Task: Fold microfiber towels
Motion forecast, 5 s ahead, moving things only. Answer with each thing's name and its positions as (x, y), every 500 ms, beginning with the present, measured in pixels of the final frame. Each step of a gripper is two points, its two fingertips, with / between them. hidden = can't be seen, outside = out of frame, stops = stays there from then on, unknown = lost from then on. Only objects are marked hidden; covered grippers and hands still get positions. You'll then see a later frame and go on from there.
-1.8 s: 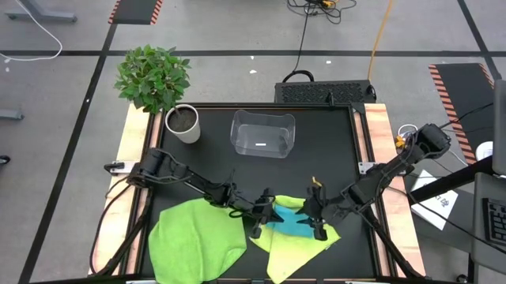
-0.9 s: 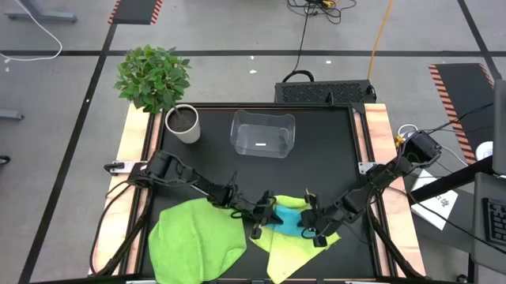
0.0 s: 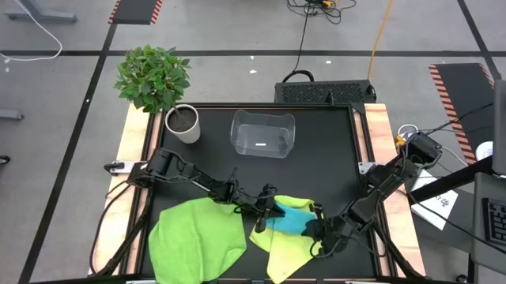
left gripper: (284, 216)/(285, 213) (281, 226)/(282, 222) (277, 234)/(278, 230) (277, 233)/(278, 229) (274, 235)/(275, 232) (272, 232)/(274, 229) (271, 230)/(272, 226) (269, 229)/(270, 226) (271, 225)/(272, 221) (272, 224)/(274, 220) (271, 231)/(274, 225)
right gripper: (301, 235)/(302, 233) (308, 239)/(308, 237) (312, 237)/(312, 235) (315, 214)/(314, 211) (312, 202)/(312, 200) (308, 204)/(308, 202) (304, 207)/(304, 205) (301, 209)/(301, 207) (303, 214)/(303, 211) stops

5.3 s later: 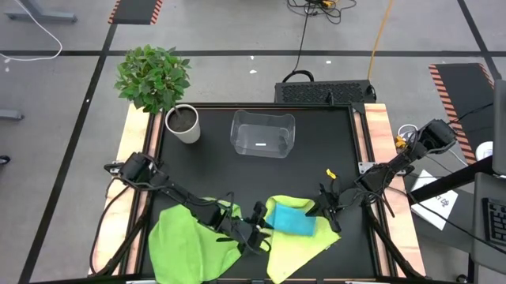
blue microfiber towel: (292, 220) (292, 220) (292, 218) (293, 214) (295, 211) (295, 208) (295, 207) (295, 207) (294, 207) (294, 203) (292, 196)
left gripper: (270, 235)/(274, 228) (277, 236)/(279, 224) (282, 232)/(283, 219) (284, 224)/(285, 216) (288, 218)/(289, 215) (290, 213)/(291, 211) (290, 210)/(291, 207) (289, 207)/(290, 204) (289, 202)/(289, 199) stops
right gripper: (305, 216)/(305, 214) (305, 216)/(305, 214) (306, 217)/(306, 215) (308, 219)/(307, 216) (309, 224)/(308, 219) (309, 227)/(305, 218) (303, 223)/(300, 211) (295, 215)/(295, 202) (292, 211)/(292, 197) (290, 207)/(291, 193) (293, 198)/(293, 192)

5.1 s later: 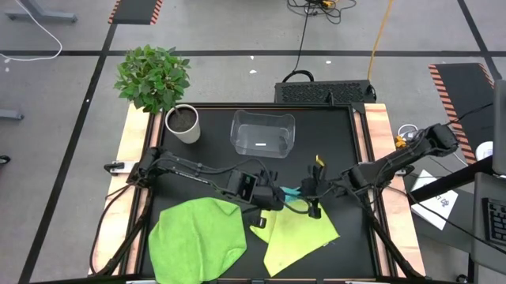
blue microfiber towel: (292, 194) (287, 164) (281, 138) (277, 125) (272, 124) (269, 125) (269, 136) (268, 140) (268, 141) stops
left gripper: (288, 198)/(288, 196) (283, 168)/(283, 166) (278, 137)/(278, 135) (272, 120)/(273, 117) (268, 118)/(269, 115) (265, 121)/(266, 118) (264, 132)/(264, 129) (260, 136)/(264, 131) (256, 139)/(263, 130) (254, 146)/(260, 137) (251, 176)/(254, 170)
right gripper: (294, 196)/(294, 192) (302, 168)/(301, 165) (293, 145)/(293, 143) (289, 131)/(289, 128) (285, 128)/(285, 126) (282, 129)/(282, 127) (280, 138)/(280, 136) (281, 143)/(281, 136) (281, 145)/(281, 134) (282, 146)/(283, 136) (298, 165)/(298, 159)

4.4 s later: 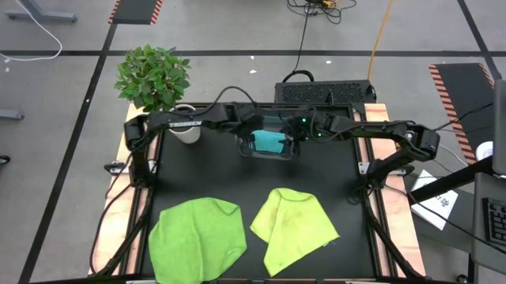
left gripper: (255, 140)/(262, 130) (252, 170)/(255, 163) (247, 197)/(247, 193) (233, 207)/(233, 205) (221, 204)/(221, 202) (208, 193)/(208, 188) (204, 193)/(204, 188) (207, 201)/(207, 196) stops
right gripper: (278, 142)/(280, 132) (295, 161)/(295, 154) (308, 178)/(308, 175) (312, 189)/(311, 187) (313, 196)/(312, 194) (313, 191)/(312, 188) (313, 189)/(312, 185) stops

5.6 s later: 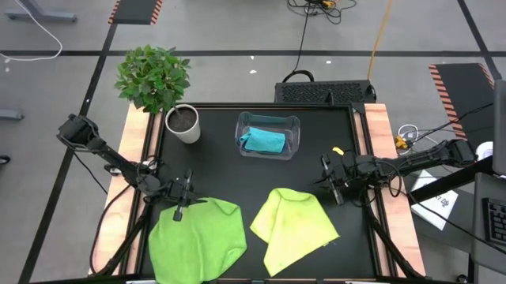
left gripper: (208, 202)/(209, 196) (208, 202)/(209, 196) (208, 202)/(209, 196) (207, 201)/(208, 196) (207, 200)/(208, 194) (205, 197)/(206, 191) (204, 193)/(204, 187) (206, 193)/(206, 186) stops
right gripper: (313, 187)/(312, 183) (312, 188)/(311, 183) (312, 189)/(311, 184) (312, 189)/(311, 184) (311, 195)/(310, 191) (310, 202)/(309, 198) (308, 201)/(308, 198) (303, 200)/(302, 197) (298, 200)/(297, 198) (301, 201)/(298, 194) (303, 199)/(299, 190)

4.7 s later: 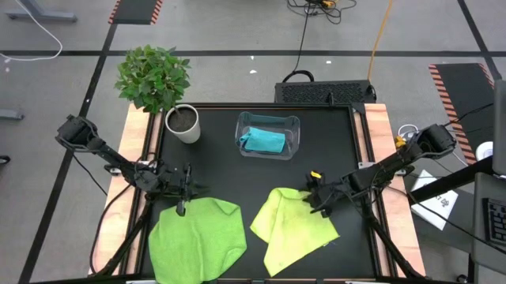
yellow microfiber towel: (293, 229) (293, 228) (292, 227) (290, 227) (289, 227) (290, 227) (290, 224) (288, 221) (286, 218) (281, 210) (272, 198)
left gripper: (208, 193)/(209, 187) (208, 193)/(209, 187) (216, 195)/(217, 188) (224, 196)/(225, 189) (236, 198)/(238, 187) (250, 199)/(250, 187) (259, 211)/(260, 201) (260, 214)/(261, 207) (261, 217)/(262, 213) (253, 209)/(254, 207) (236, 191)/(237, 189)
right gripper: (302, 200)/(298, 190) (304, 198)/(300, 190) (300, 196)/(297, 190) (296, 193)/(294, 190) (295, 193)/(294, 190) (297, 193)/(297, 191) (298, 192)/(297, 190) (297, 190)/(296, 187) (296, 188)/(295, 185) (297, 184)/(296, 182) (300, 180)/(300, 177)

